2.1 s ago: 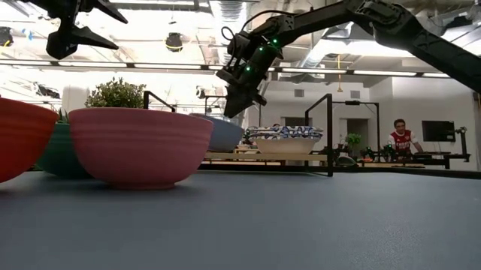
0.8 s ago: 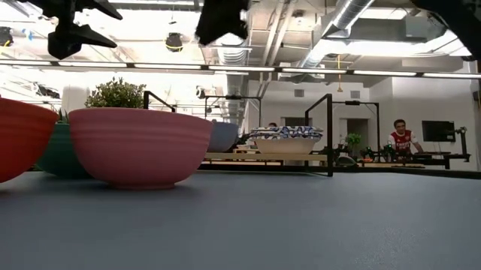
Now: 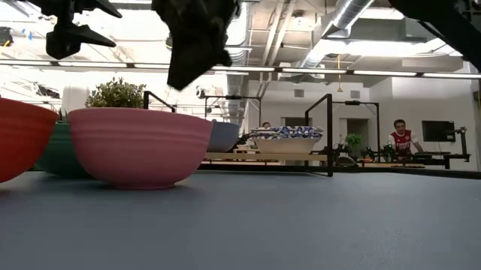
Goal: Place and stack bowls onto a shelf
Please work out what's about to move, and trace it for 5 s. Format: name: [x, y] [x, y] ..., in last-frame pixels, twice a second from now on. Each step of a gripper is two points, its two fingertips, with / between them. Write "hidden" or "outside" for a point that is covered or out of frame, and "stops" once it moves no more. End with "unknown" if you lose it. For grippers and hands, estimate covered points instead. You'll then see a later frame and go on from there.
pink bowl: [141, 147] [144, 143] [138, 141] [153, 125] [181, 100] [197, 93] [206, 98] [214, 103] [214, 104] [214, 113] [216, 120]
robot's left gripper: [117, 45]/[123, 19] [115, 48]/[120, 23] [115, 48]/[121, 23] [115, 48]/[121, 24] [115, 48]/[121, 24] [116, 49]/[122, 25] [116, 52]/[123, 30] [117, 54]/[126, 33] stops
robot's right gripper: [172, 91]/[179, 95] [169, 129]/[175, 131] [168, 122]/[175, 124] [176, 151]/[182, 152] [201, 128]/[201, 128] [222, 75]/[223, 76] [228, 93]/[228, 93] [231, 106]/[232, 107] [230, 105]/[231, 105] [227, 102]/[231, 105] [219, 88]/[227, 93]

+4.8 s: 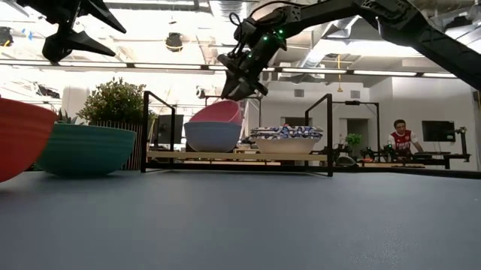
pink bowl: [216, 120] [216, 120] [214, 122] [213, 124] [211, 126] [208, 127] stops
robot's left gripper: [117, 54]/[127, 34] [117, 54]/[126, 34] [116, 55]/[127, 35] [116, 55]/[127, 36] [115, 57]/[126, 39] [114, 58]/[125, 40] [114, 58]/[125, 40] [113, 60]/[124, 42] [89, 89]/[100, 71] [62, 86]/[74, 62] [11, 82]/[25, 55]
robot's right gripper: [221, 98]/[229, 103] [224, 92]/[224, 92] [222, 95]/[222, 95] [226, 106]/[226, 106] [232, 99]/[232, 100] [230, 103]/[230, 104] [232, 113]/[232, 113] [229, 96]/[229, 96] [215, 54]/[215, 56] [163, 65]/[160, 68] [101, 101]/[100, 99]

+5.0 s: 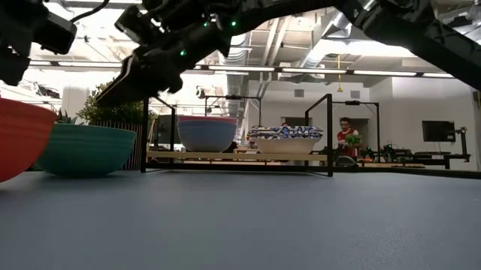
green bowl: [85, 149] [85, 149] [89, 148] [112, 141] [162, 123] [217, 103] [213, 104] [211, 106] [210, 110] [210, 115] [209, 118]
robot's left gripper: [11, 82]/[25, 55] [15, 87]/[27, 61] [22, 89]/[34, 65] [20, 89]/[32, 65] [26, 91]/[38, 68] [42, 94]/[55, 74] [51, 96]/[65, 78] [52, 97]/[67, 78] [53, 97]/[67, 78] [54, 97]/[68, 80] [57, 98]/[71, 80]
robot's right gripper: [101, 101]/[100, 99] [109, 121]/[106, 119] [118, 129]/[113, 124] [132, 162]/[130, 159] [174, 66]/[174, 66] [218, 101]/[218, 101] [217, 106]/[217, 106] [220, 109]/[219, 108] [216, 107]/[214, 105] [211, 83]/[209, 82] [205, 91]/[205, 91]

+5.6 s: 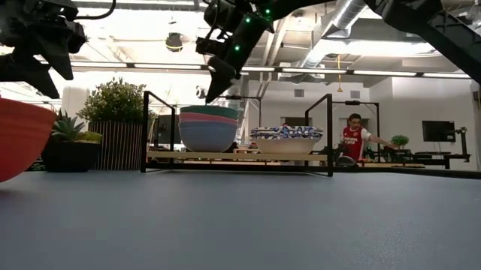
red-orange bowl: [17, 139] [17, 139] [17, 139] [17, 139] [17, 139] [21, 138] [43, 108] [127, 85] [211, 62] [214, 92] [211, 94]
robot's left gripper: [57, 98]/[71, 80] [58, 97]/[70, 80] [46, 99]/[54, 81] [40, 99]/[48, 81] [40, 99]/[49, 81] [41, 100]/[50, 82] [41, 100]/[50, 82] [47, 100]/[56, 83] [52, 100]/[63, 84] [54, 100]/[67, 85] [55, 101]/[68, 85]
robot's right gripper: [207, 102]/[207, 102] [164, 46]/[164, 48] [111, 6]/[109, 9] [19, 36]/[10, 27] [16, 90]/[4, 73] [51, 148]/[40, 132] [68, 112]/[67, 111] [166, 37]/[166, 37] [213, 60]/[213, 60] [218, 93]/[218, 93] [219, 95]/[219, 95]

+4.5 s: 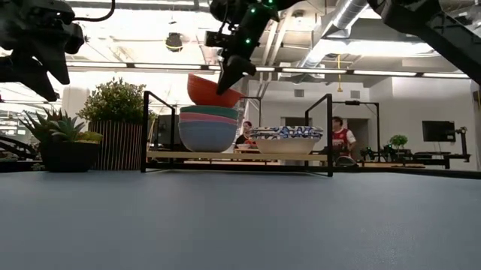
red-orange bowl: [214, 92] [211, 94] [210, 95] [209, 103] [208, 110] stops
robot's left gripper: [54, 100]/[67, 85] [55, 101]/[68, 85] [55, 101]/[68, 85] [55, 101]/[68, 85] [60, 101]/[73, 86] [117, 60]/[124, 37] outside outside [88, 5]/outside [115, 51]/[100, 23] [124, 70]/[112, 47]
robot's right gripper: [218, 93]/[218, 93] [219, 95]/[219, 95] [219, 95]/[218, 95] [217, 95]/[216, 93] [216, 83]/[215, 80] [221, 14]/[223, 20] outside outside [360, 17]/[356, 30] [371, 45]/[367, 57] [369, 56]/[365, 67]

